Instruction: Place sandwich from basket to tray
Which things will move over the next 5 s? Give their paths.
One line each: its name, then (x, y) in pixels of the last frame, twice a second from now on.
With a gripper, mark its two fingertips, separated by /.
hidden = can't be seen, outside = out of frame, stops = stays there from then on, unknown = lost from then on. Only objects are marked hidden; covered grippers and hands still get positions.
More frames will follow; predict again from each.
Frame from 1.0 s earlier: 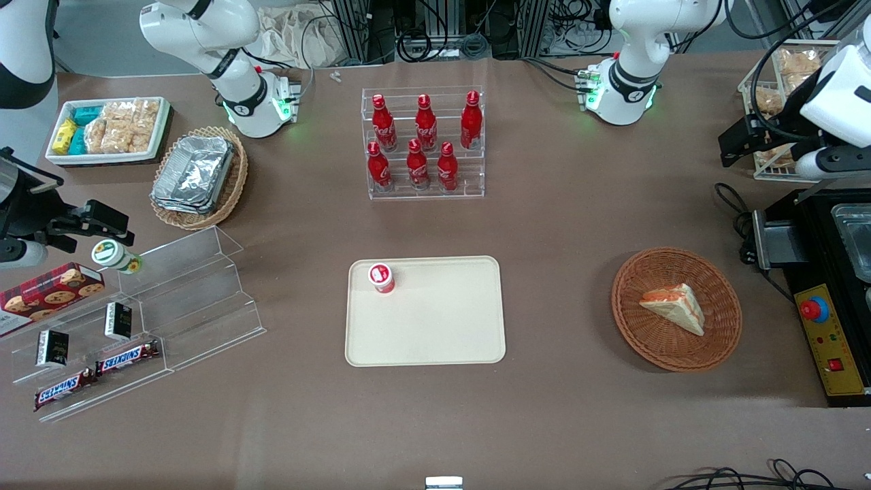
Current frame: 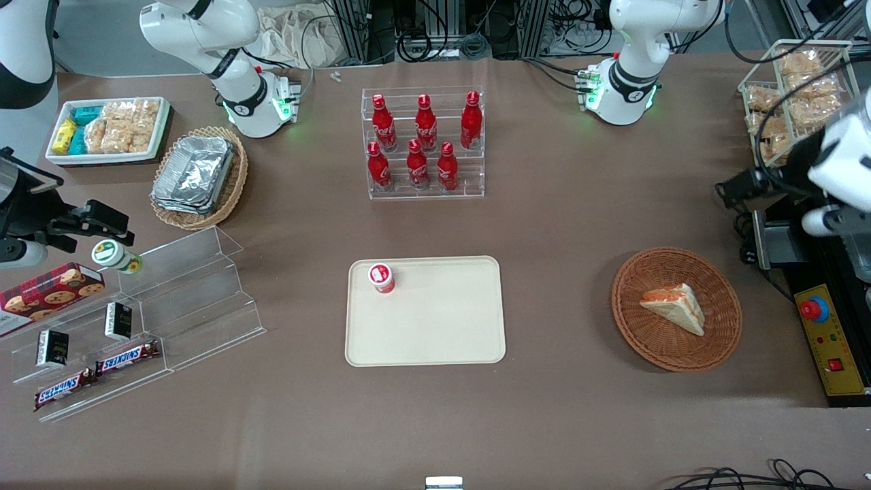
triangular sandwich: (676, 306) (676, 306) (676, 306) (676, 306) (676, 306) (676, 306) (675, 306) (688, 301) (661, 282) (565, 290) (500, 307)
gripper: (724, 207)/(782, 200) (732, 279)/(772, 259) (692, 322)/(712, 289) (674, 329)/(688, 294) (673, 324)/(683, 300) (690, 325)/(705, 289) (673, 325)/(688, 292) (685, 311)/(693, 297) (678, 277)/(685, 272) (555, 266)/(564, 265) (492, 289)/(500, 290)

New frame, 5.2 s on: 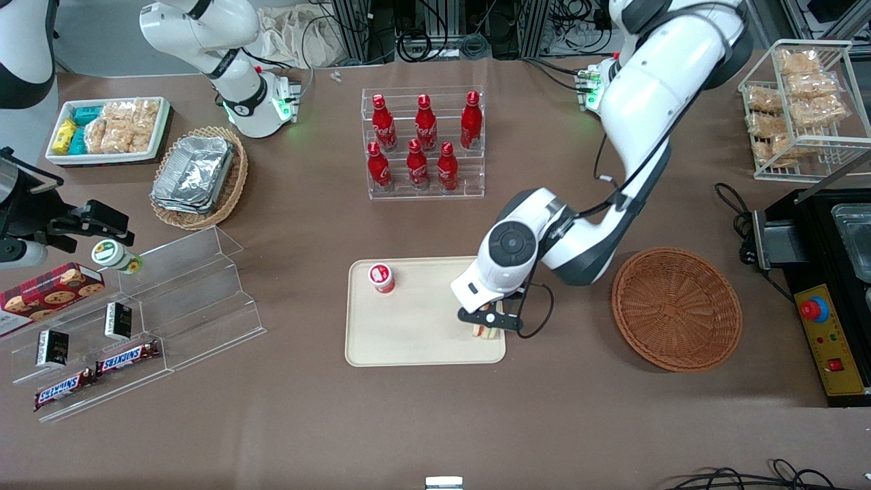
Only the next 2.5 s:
gripper: (486, 296)/(493, 298) (476, 304)/(495, 306) (499, 313)/(542, 311) (584, 260)/(637, 258) (663, 212)/(721, 215) (716, 169)/(778, 169)

